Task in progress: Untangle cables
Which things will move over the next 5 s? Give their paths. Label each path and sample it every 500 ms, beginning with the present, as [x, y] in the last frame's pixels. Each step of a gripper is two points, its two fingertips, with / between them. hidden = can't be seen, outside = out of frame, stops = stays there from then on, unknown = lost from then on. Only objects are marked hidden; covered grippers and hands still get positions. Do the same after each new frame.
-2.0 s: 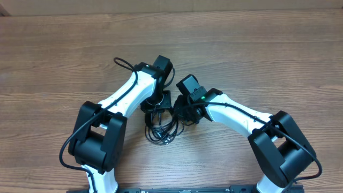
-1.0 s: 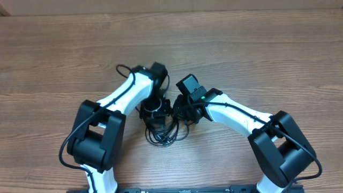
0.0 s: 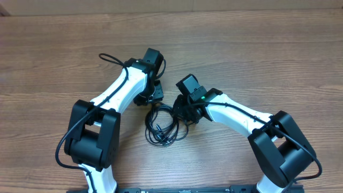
tangled black cable bundle: [162, 126] [162, 126] [162, 126] [162, 128] [160, 127] [158, 127] [152, 121] [149, 119] [146, 118] stops
robot's left gripper: [145, 102]/[156, 99] [145, 99]/[156, 97] [143, 100]/[151, 98] [155, 104]/[155, 104] [158, 109]/[158, 109] [149, 100]/[149, 100] [131, 93]/[132, 93] [129, 95]/[129, 94] [121, 95]/[128, 91] [128, 94]/[128, 94] [136, 99]/[136, 98]
robot's right gripper: [176, 114]/[177, 114] [176, 114]/[177, 114] [176, 114]/[177, 114] [176, 114]/[176, 114] [175, 113]/[177, 114] [169, 120]/[181, 124] [166, 122]/[179, 127] [164, 121]/[176, 127] [162, 117]/[170, 121] [160, 114]/[171, 118] [157, 114]/[169, 118]

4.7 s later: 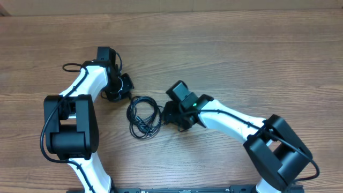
robot's left gripper: [131, 95]/[131, 95] [136, 100]/[137, 99] [134, 97]/[141, 93] [128, 94]/[135, 89] [133, 94]/[133, 94] [136, 103]/[136, 102] [139, 108]/[140, 108] [144, 111]/[145, 111] [140, 111]/[149, 110] [139, 99]/[145, 99] [140, 101]/[143, 101]
robot's right gripper: [163, 117]/[175, 122] [157, 116]/[169, 120] [155, 118]/[164, 120] [159, 118]/[160, 118] [159, 118]/[159, 118] [163, 114]/[163, 114] stops

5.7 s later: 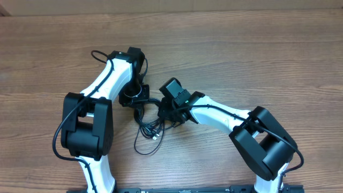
robot's left gripper: [140, 109]/[140, 109] [147, 114]/[147, 114] [145, 124]/[145, 124] [142, 104]/[146, 103] [128, 92]/[134, 90] [124, 95]/[129, 92] [125, 95]/[130, 92] [125, 94]/[128, 92] [127, 94]/[127, 93] [141, 98]/[141, 97] [149, 105]/[149, 105]

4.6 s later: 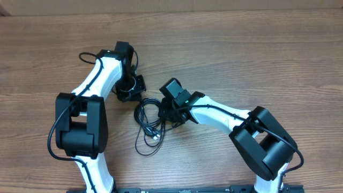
robot's left gripper: [141, 100]/[141, 100] [151, 107]/[151, 107] [148, 114]/[151, 114] [145, 112]/[146, 112] [144, 109]/[145, 109] [145, 120]/[145, 120] [143, 122]/[144, 122] [138, 107]/[147, 106] [140, 101]/[140, 101] [142, 108]/[146, 108] [145, 111]/[145, 111]

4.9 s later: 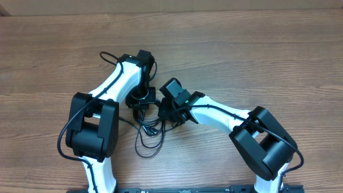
tangled black cable bundle: [149, 124] [150, 126] [150, 126] [150, 125] [151, 123] [156, 111] [161, 97] [164, 95] [168, 94] [170, 94] [170, 94]
robot's left gripper: [145, 110]/[145, 110] [144, 121]/[144, 121] [139, 116]/[148, 115] [132, 106]/[143, 105] [135, 109]/[140, 109] [147, 98]/[147, 98] [143, 91]/[143, 91] [147, 91]/[147, 91] [154, 89]/[154, 89] stops
robot's right gripper: [163, 115]/[163, 115] [163, 115]/[163, 115] [163, 115]/[163, 115] [163, 115]/[163, 115] [163, 115]/[163, 115] [166, 102]/[173, 105] [177, 115]/[186, 118] [187, 119]/[195, 123] [188, 119]/[195, 122] [196, 119]/[204, 122] [197, 118]/[205, 121]

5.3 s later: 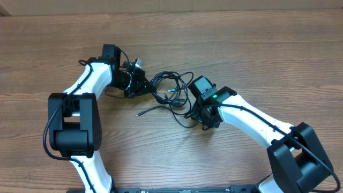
tangled black cable bundle: [170, 94] [172, 93] [174, 93] [174, 92] [174, 91] [172, 91] [171, 92] [173, 94] [177, 94] stops
robot's left gripper: [155, 89]/[155, 89] [156, 88]/[156, 88] [156, 88]/[156, 88] [155, 89]/[156, 88] [155, 88]/[155, 88] [154, 88]/[154, 88] [149, 89]/[149, 89] [152, 88]/[152, 88] [157, 88]/[158, 88] [161, 87]/[162, 87] [162, 87]/[162, 87]
robot's right gripper: [196, 117]/[204, 121] [221, 121]/[230, 124] [226, 115]/[237, 119] [206, 112]/[216, 115] [221, 108]/[221, 108] [230, 99]/[230, 99] [248, 100]/[248, 99] [222, 88]/[228, 87] [218, 87]/[225, 90] [210, 83]/[213, 86] [210, 80]/[217, 87]

